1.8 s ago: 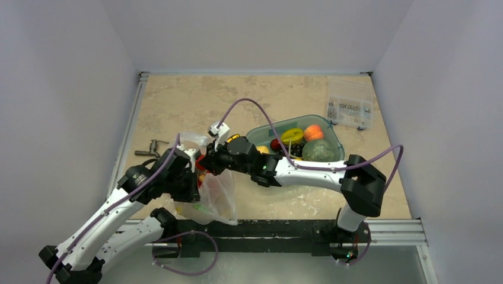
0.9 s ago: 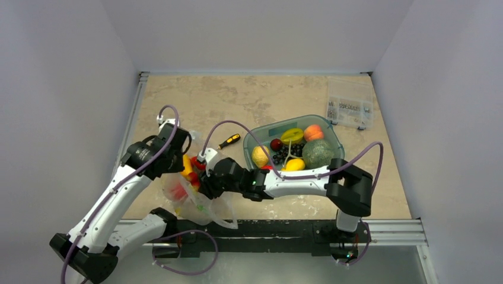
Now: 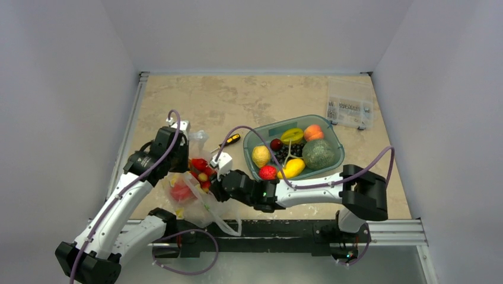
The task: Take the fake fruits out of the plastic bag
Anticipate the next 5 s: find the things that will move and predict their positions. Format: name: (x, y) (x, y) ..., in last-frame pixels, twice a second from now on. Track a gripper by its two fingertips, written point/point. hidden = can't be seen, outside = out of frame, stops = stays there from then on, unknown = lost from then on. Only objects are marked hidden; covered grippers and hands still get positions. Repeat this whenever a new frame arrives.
bunch of red-yellow lychees: (203, 174) (202, 172) (200, 172) (200, 171) (198, 163) (201, 159) (239, 155) (288, 146) (285, 145) stops
robot's left gripper: (187, 164)/(187, 164) (187, 163)/(188, 163) (190, 163)/(190, 163) (190, 163)/(191, 163) (186, 160)/(187, 161) (177, 159)/(178, 159) stops
robot's right gripper: (209, 187)/(214, 183) (197, 180)/(208, 171) (197, 179)/(207, 171) (200, 174)/(206, 169) (193, 156)/(200, 152) (204, 146)/(211, 142) (248, 140)/(256, 137) (292, 133)/(301, 133) (285, 146)/(293, 145) (279, 140)/(300, 137) (234, 156)/(244, 150)

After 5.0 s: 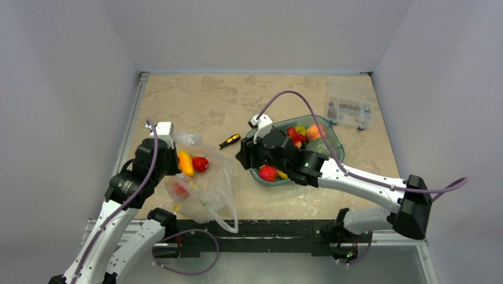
small glossy red fruit: (200, 164) (201, 165) (202, 167) hidden hidden (205, 167) (205, 172) (202, 173) (199, 166) (211, 155) (246, 151)
robot's left gripper: (178, 159)/(179, 159) (181, 159)/(181, 159) (183, 159)/(183, 159) (185, 159)/(185, 159) (185, 159)/(186, 159) (185, 159)/(186, 159) (188, 160)/(189, 160) (189, 160)/(190, 160) (189, 160)/(190, 160) (187, 159)/(187, 159) (184, 159)/(185, 159)
robot's right gripper: (237, 155)/(247, 149) (198, 172)/(203, 167) (193, 167)/(207, 158) (195, 171)/(209, 161) (201, 163)/(204, 161) (202, 159)/(204, 158) (194, 169)/(208, 158) (199, 174)/(211, 163) (198, 168)/(208, 160) (203, 167)/(213, 159) (249, 150)/(262, 148)

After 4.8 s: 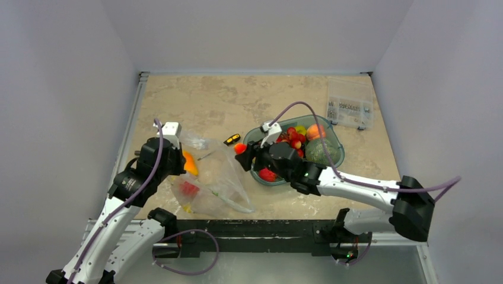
small glossy red fruit: (240, 149) (257, 155) (274, 160) hidden hidden (280, 160) (280, 160) (280, 160) hidden hidden hidden
large red apple: (189, 188) (189, 188) (189, 188) (189, 188) (190, 189) (191, 190) (196, 188) (200, 183) (217, 166) (242, 150) (257, 144)
robot's right gripper: (237, 155)/(249, 151) (272, 160)/(286, 159) (264, 153)/(284, 151) (226, 170)/(236, 163) (196, 174)/(200, 170) (188, 182)/(198, 174) (183, 193)/(196, 181) (189, 190)/(202, 180) (200, 175)/(213, 166) (233, 163)/(247, 157) (256, 142)/(273, 140)

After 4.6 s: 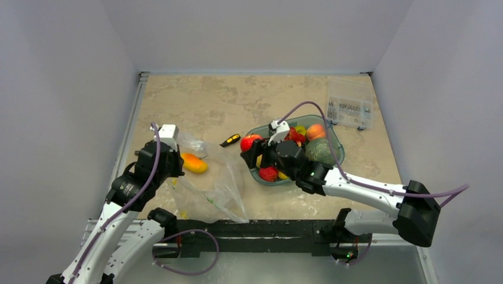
clear plastic bag: (207, 180) (207, 180) (207, 180) (207, 180) (207, 180) (207, 178) (203, 174) (197, 171) (201, 172) (206, 175) (208, 177)
large red apple: (251, 144) (259, 144) (264, 143) (260, 140) stops
orange-yellow mango: (193, 163) (193, 163) (193, 163) (193, 163) (193, 163) (192, 163) (189, 162) hidden hidden (196, 155) (210, 163)
robot's right gripper: (243, 153)/(258, 148) (254, 140)/(271, 138) (260, 148)/(279, 146) (263, 146)/(286, 144) (228, 168)/(240, 159) (192, 182)/(203, 171) (179, 174)/(194, 158) (170, 164)/(187, 151) (186, 160)/(194, 153) (196, 159)/(205, 151) (212, 174)/(221, 166)

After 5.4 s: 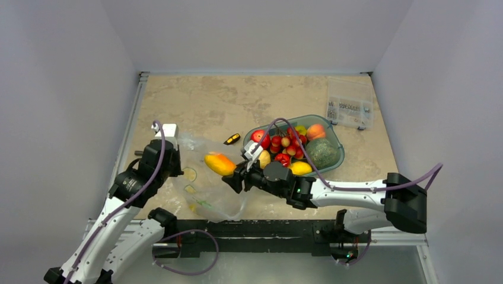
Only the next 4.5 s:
clear plastic bag: (211, 177) (207, 177) (199, 171) (197, 169) (197, 169) (198, 169) (198, 167) stops
orange-yellow mango: (221, 164) (211, 165) (251, 144) (305, 120) (311, 125) hidden (305, 130) stops
robot's left gripper: (179, 161)/(180, 161) (182, 161)/(183, 161) (162, 162)/(162, 162) (163, 162)/(164, 162) (168, 162)/(169, 162) (162, 164)/(177, 162) (157, 163)/(176, 160) (146, 157)/(167, 154) (112, 160)/(134, 161) (107, 167)/(128, 168)
robot's right gripper: (223, 177)/(231, 168) (211, 180)/(218, 170) (246, 158)/(257, 152) (299, 131)/(311, 134) (306, 136)/(318, 139) (300, 135)/(317, 140) (297, 133)/(320, 137) (310, 125)/(336, 130) (354, 127)/(382, 133) (372, 131)/(400, 140)

